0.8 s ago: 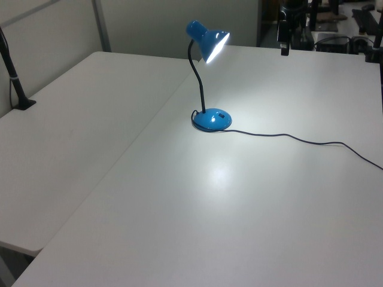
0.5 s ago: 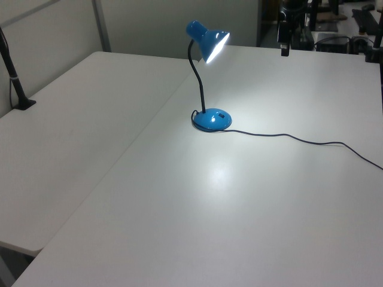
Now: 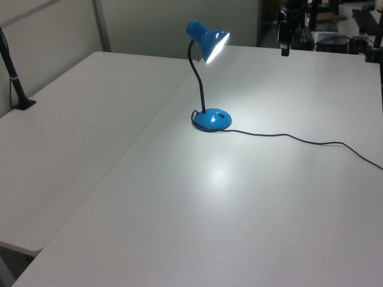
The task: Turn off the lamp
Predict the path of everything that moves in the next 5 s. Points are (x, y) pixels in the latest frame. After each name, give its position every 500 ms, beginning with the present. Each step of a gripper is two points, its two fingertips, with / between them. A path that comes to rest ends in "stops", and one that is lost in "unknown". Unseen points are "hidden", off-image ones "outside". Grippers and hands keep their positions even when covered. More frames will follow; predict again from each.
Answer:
gripper: (296, 46)/(285, 56) (294, 49)/(286, 59) (289, 54)/(289, 55) (269, 60)/(269, 60) (245, 85)/(245, 85) (231, 105)/(231, 105) (226, 115)/(226, 115) (223, 115)/(223, 115) (224, 115)/(224, 115) (224, 117)/(224, 117) (235, 113)/(235, 113)

